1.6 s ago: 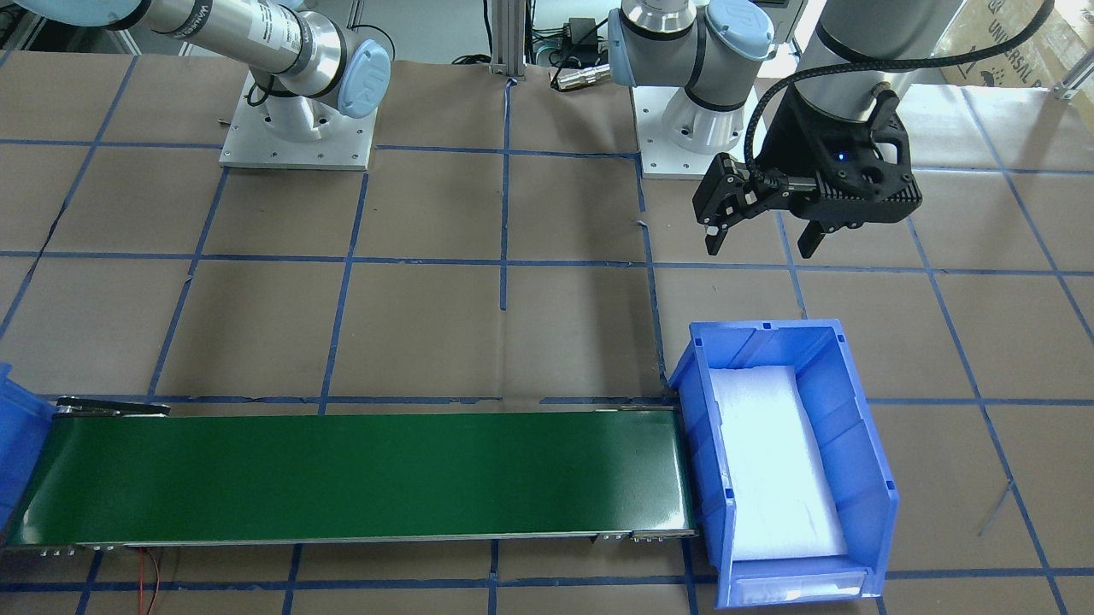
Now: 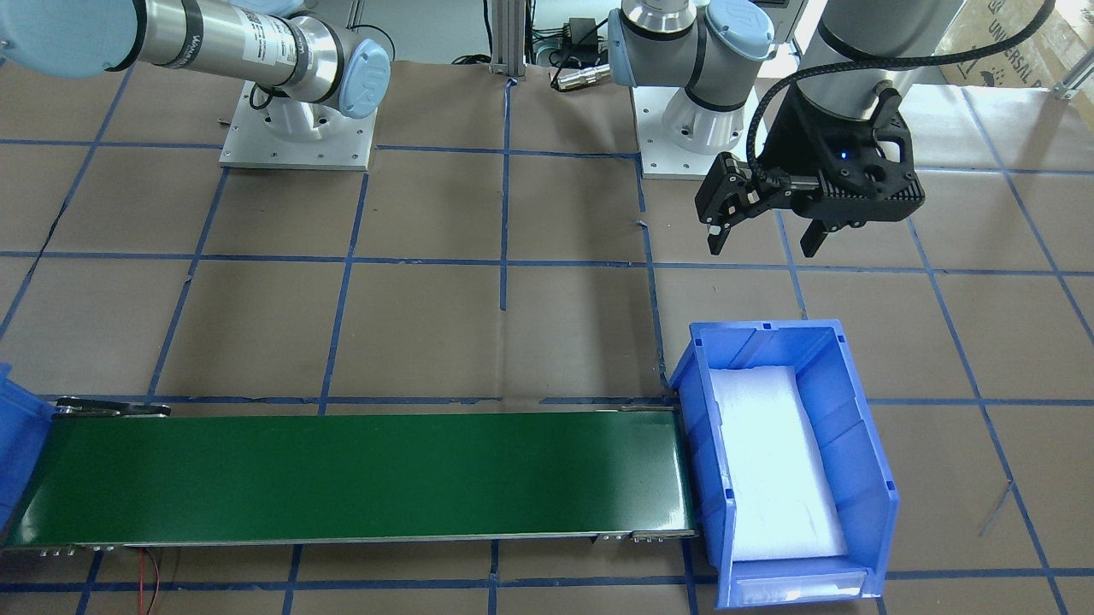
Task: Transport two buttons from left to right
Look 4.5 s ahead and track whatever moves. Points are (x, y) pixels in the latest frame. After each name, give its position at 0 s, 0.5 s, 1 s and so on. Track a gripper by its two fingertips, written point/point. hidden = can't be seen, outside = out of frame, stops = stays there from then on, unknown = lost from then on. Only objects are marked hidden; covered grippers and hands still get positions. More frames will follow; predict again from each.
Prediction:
robot's right gripper: outside outside outside (72, 449)/outside (217, 294)/(109, 321) (261, 172)/(166, 191) (258, 171)/(162, 184) (260, 172)/(165, 184) stops

